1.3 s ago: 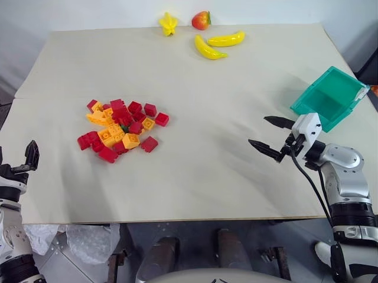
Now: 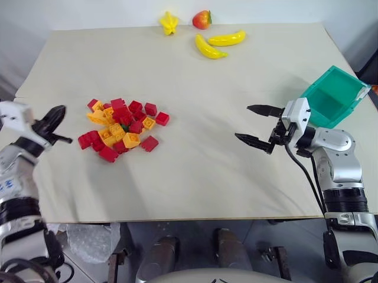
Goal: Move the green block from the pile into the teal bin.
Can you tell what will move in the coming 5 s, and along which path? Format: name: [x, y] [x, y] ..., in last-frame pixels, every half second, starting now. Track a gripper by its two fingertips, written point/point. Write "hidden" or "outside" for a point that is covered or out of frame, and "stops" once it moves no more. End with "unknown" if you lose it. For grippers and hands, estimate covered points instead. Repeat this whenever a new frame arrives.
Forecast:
green block: [123, 127] [121, 125] [121, 123] [121, 122] [118, 123] [118, 123] [118, 123] [116, 127] [112, 133] stops
yellow sloped block: [131, 141] [130, 146] [131, 152] [131, 155] stops
red cube block: [162, 119] [166, 119] [173, 119] stops
small red block: [120, 147] [118, 147] [116, 147] [115, 148] [112, 148] [113, 148] [112, 148] [112, 149] [113, 150] stops
small red block: [136, 128] [132, 132] [130, 137] [128, 140] [126, 141] [126, 141] [125, 141] [125, 142] [127, 143] stops
left gripper: [62, 106]/[65, 107] [97, 107]/[100, 109] [122, 114]/[125, 116] [112, 105]/[117, 108] [71, 131]/[83, 138] [61, 134]/[80, 146] [98, 114]/[116, 128] [117, 105]/[130, 116] [123, 102]/[129, 107] [127, 107]/[133, 113] [116, 121]/[127, 133]
right gripper: [247, 107]/[234, 134] [242, 108]/[231, 136] [238, 111]/[230, 140] [235, 112]/[228, 142] [232, 113]/[225, 142] [230, 114]/[223, 143] [226, 115]/[219, 144] [226, 114]/[219, 143] [228, 112]/[220, 141] [229, 110]/[221, 138] [228, 108]/[220, 136]

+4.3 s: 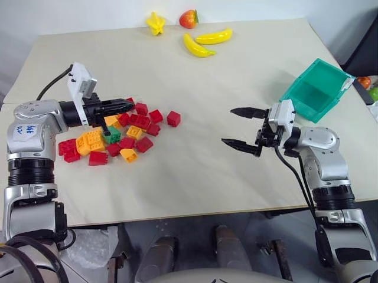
green block: [111, 135] [111, 135] [111, 135] [107, 139] [105, 145] [123, 143] [162, 134] [201, 133] [217, 147] [226, 156] [225, 153]
yellow sloped block: [129, 155] [129, 155] [129, 155] [125, 157] [127, 165] [136, 176] [145, 186] [150, 192] [153, 190] stops
red cube block: [173, 119] [174, 119] [175, 119] [171, 119] [170, 119] [171, 119] [174, 118] [176, 118] stops
small red block: [113, 150] [115, 149] [115, 150] [112, 151] [116, 156] [126, 163] [129, 162] [131, 162] [134, 160] stops
small red block: [127, 144] [128, 144] [128, 144] [124, 145] [125, 150] [136, 157] [152, 164] [162, 168] stops
left gripper: [131, 102]/[135, 105] [120, 115]/[129, 125] [112, 126]/[125, 142] [106, 133]/[117, 150] [95, 143]/[103, 154] [113, 139]/[116, 142] [153, 127]/[156, 130] [189, 122]/[193, 126] [176, 118]/[181, 134] [163, 118]/[167, 143] [155, 127]/[156, 155]
right gripper: [230, 111]/[221, 139] [229, 109]/[220, 137] [228, 106]/[219, 135] [227, 106]/[220, 134] [228, 107]/[220, 135] [232, 106]/[223, 134] [242, 105]/[231, 132] [258, 107]/[244, 134] [280, 120]/[264, 146] [271, 133]/[255, 157] [231, 143]/[217, 156]

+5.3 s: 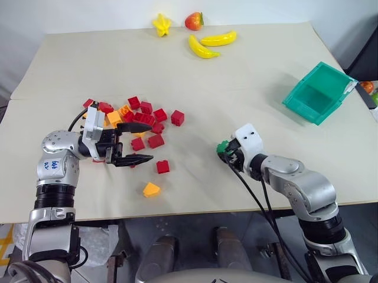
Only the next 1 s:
green block: [224, 149] [279, 103] [302, 85]
left gripper: [152, 127]/[154, 157] [184, 116]/[190, 144] [198, 100]/[207, 127]
right gripper: [226, 146]/[218, 153] [282, 100]/[273, 108] [303, 78]/[294, 89]

